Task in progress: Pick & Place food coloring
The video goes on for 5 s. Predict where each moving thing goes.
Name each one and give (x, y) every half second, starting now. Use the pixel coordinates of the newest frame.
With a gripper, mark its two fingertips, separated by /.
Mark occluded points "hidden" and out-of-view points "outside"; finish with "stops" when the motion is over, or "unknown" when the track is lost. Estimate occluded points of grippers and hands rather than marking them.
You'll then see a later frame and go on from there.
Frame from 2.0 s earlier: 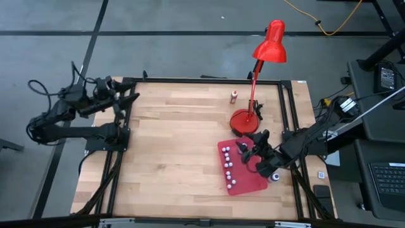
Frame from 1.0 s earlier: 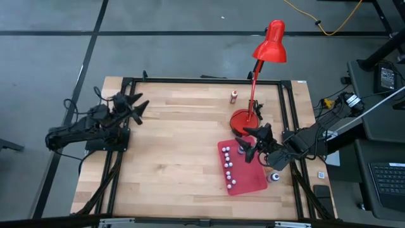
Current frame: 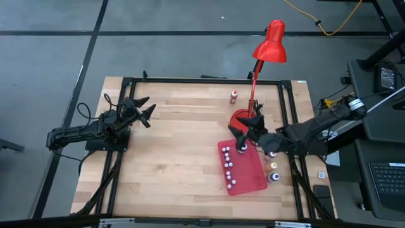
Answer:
robot's right gripper: (229, 126)/(236, 118) (218, 116)/(225, 107) (203, 87)/(216, 84) (210, 93)/(220, 96) (221, 95)/(231, 98) (226, 97)/(237, 101) (231, 98)/(241, 101) (230, 97)/(237, 99) (233, 97)/(234, 97) (233, 98)/(233, 98) (228, 101)/(234, 102)

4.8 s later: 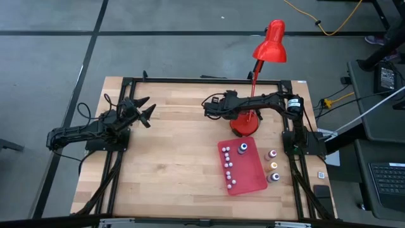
robot's right gripper: (229, 101)/(232, 102) (230, 97)/(238, 99) (234, 90)/(242, 92) (231, 90)/(239, 92) (228, 90)/(235, 91) (227, 91)/(232, 92) (224, 98)/(227, 98) (221, 101)/(223, 101) (212, 103)/(214, 102) (214, 84)/(220, 82) (214, 81)/(221, 79)

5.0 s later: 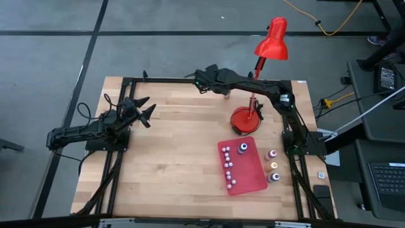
robot's right gripper: (213, 81)/(220, 79) (224, 82)/(231, 81) (226, 81)/(233, 81) (224, 81)/(233, 81) (222, 87)/(233, 87) (222, 88)/(233, 89) (223, 89)/(231, 89) (225, 88)/(229, 88) (215, 96)/(219, 94) (205, 108)/(209, 104) (211, 147)/(215, 142)

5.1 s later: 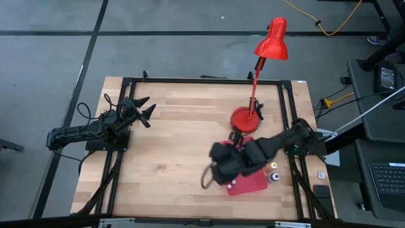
mauve food coloring bottle: hidden hidden hidden hidden hidden hidden hidden (270, 155) (270, 155) (268, 152) (258, 161)
robot's right gripper: (216, 157)/(219, 152) (246, 164)/(247, 158) (253, 157)/(254, 151) (247, 157)/(248, 152) (245, 159)/(245, 152) (254, 157)/(254, 147) (269, 155)/(268, 145) (274, 158)/(273, 149) (273, 158)/(272, 150) (272, 152)/(272, 146) (260, 163)/(259, 157)

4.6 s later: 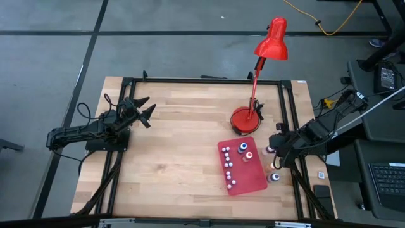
mauve food coloring bottle: (268, 151) (255, 163) (247, 168) stops
yellow food coloring bottle: (271, 167) hidden hidden hidden hidden hidden hidden hidden hidden hidden (251, 174)
robot's right gripper: (271, 152)/(271, 146) (258, 168)/(257, 161) (251, 169)/(250, 163) (253, 170)/(251, 159) (267, 166)/(266, 154) (275, 169)/(272, 157) (273, 171)/(270, 159) (272, 168)/(271, 163) (271, 166)/(270, 160) (262, 176)/(260, 170) (252, 176)/(251, 171)

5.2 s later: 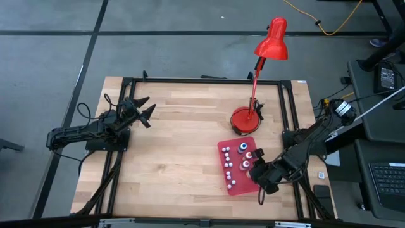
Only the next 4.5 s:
dark violet food coloring bottle: hidden hidden (273, 178) (273, 178) (274, 178) (275, 177) (265, 181) (256, 184) stops
robot's right gripper: (254, 176)/(252, 170) (256, 174)/(254, 164) (273, 179)/(271, 169) (275, 180)/(274, 169) (275, 181)/(273, 171) (277, 178)/(276, 173) (272, 181)/(271, 176) (258, 185)/(257, 180) (259, 184)/(258, 175) (263, 171)/(262, 160)

